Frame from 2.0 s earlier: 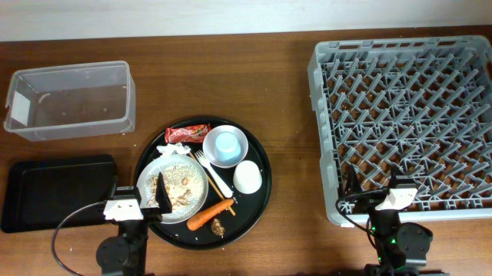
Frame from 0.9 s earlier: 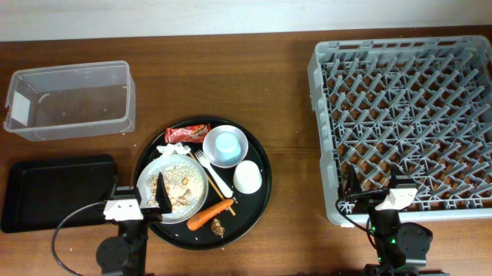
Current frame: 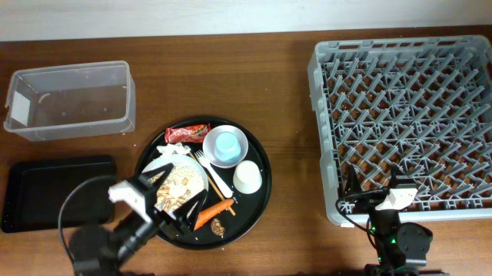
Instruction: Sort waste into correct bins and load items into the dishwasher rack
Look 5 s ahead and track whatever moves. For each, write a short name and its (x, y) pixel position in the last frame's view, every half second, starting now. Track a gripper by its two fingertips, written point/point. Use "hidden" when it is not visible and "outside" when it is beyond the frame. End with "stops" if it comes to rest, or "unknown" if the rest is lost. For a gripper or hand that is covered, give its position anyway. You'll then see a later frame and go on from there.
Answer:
robot's left gripper: (172, 165)/(204, 189) (200, 162)/(232, 183) (207, 170)/(239, 190) (189, 172)/(226, 181) (188, 178)/(210, 177) (192, 183)/(209, 181) (194, 183)/(211, 181) (192, 189)/(208, 187) (195, 192)/(211, 192) (202, 192)/(217, 193) (201, 193)/(213, 194)

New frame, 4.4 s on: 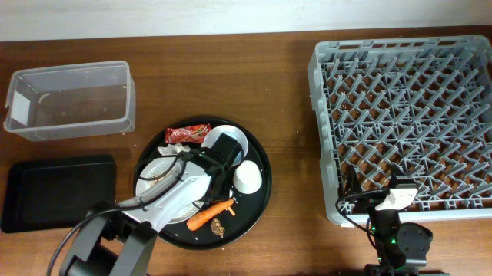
white plate: (171, 189) (171, 189) (171, 189) (167, 185) (160, 179) (153, 173) (119, 168) (82, 165) (73, 166) (73, 165) (66, 162)
rice and food scraps: (173, 189) (173, 189) (173, 189) (168, 184) (159, 177) (150, 170) (119, 171) (85, 180) (76, 190) (76, 194) (77, 196)
robot's left gripper: (200, 192)/(216, 193) (201, 194)/(214, 194) (205, 191)/(209, 191) (204, 186)/(204, 186) (205, 181)/(205, 181) (210, 177)/(210, 177) (155, 149)/(155, 149) (98, 139)/(98, 139) (76, 139)/(76, 139) (47, 138)/(47, 138) (48, 142)/(48, 142)

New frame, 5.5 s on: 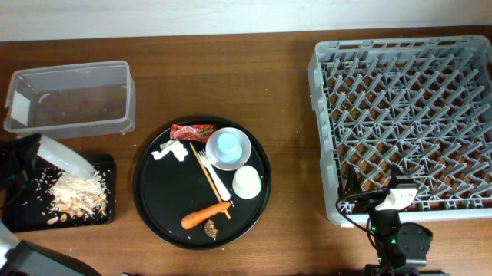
white plate: (65, 156) (70, 157) (88, 149) (138, 154) (162, 175) (172, 173) stops
robot's left gripper: (41, 137)/(41, 137) (44, 137)/(44, 137) (58, 122)/(58, 122) (166, 144)/(166, 144) (197, 162)/(197, 162) (194, 167)/(200, 166) (206, 188)/(220, 189) (197, 211)/(212, 213) (198, 210)/(215, 212) (203, 212)/(220, 215) (200, 207)/(216, 210)

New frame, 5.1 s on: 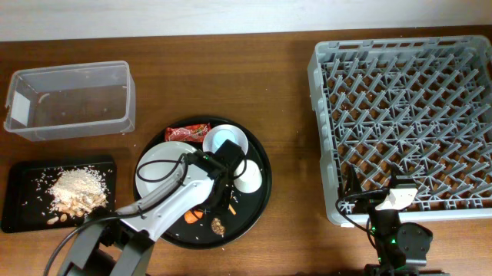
orange carrot: (207, 207) (210, 209) (200, 196) (143, 169) (77, 173) (79, 185) stops
red snack wrapper: (188, 133) (178, 138) (178, 138) hidden (178, 138) stops
robot's left gripper: (200, 206)/(216, 210) (203, 208)/(218, 211) (209, 204)/(216, 205) (130, 146)/(136, 142) (69, 180)/(72, 173) (75, 191)/(81, 176) (144, 161)/(173, 136) (202, 220)/(235, 210) (212, 231)/(238, 222) (214, 228)/(231, 222) (215, 222)/(220, 220)

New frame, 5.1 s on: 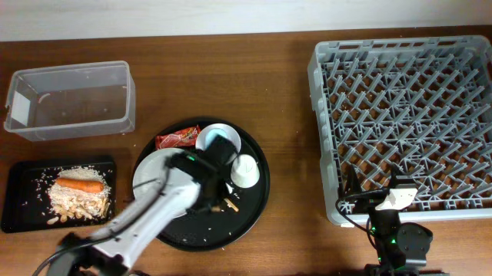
white plate: (168, 182) (168, 182) (168, 182) (168, 182) (168, 182) (168, 182) (168, 182) (170, 191) (171, 195) stops
crumpled white napkin: hidden hidden hidden hidden hidden hidden hidden hidden (162, 159) (161, 152) (129, 125)
robot's left gripper: (208, 204)/(213, 202) (63, 175)/(66, 164) (87, 179)/(91, 166) (180, 137)/(213, 123) (188, 140)/(225, 132) (163, 123)/(163, 123) (168, 144)/(168, 144) (180, 150)/(180, 150) (157, 157)/(175, 152) (167, 157)/(169, 157) (139, 93)/(139, 93)

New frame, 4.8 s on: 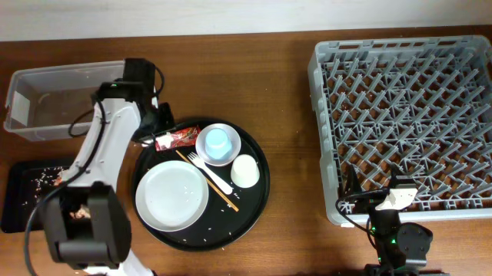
crumpled white napkin: (158, 141) (85, 102) (88, 110) stops
red snack wrapper: (178, 138) (178, 138) (178, 138) (178, 138) (178, 139) (181, 138) (185, 137) (147, 99) (111, 84) (106, 103) (114, 101)
robot's left gripper: (162, 132)/(162, 132) (84, 86)/(101, 74) (75, 96)/(105, 73) (148, 113)/(176, 107) (155, 141)/(179, 137) (160, 153)/(183, 145) (173, 144)/(173, 144) (163, 115)/(163, 115) (75, 97)/(75, 97) (68, 117)/(88, 93) (80, 142)/(106, 108)

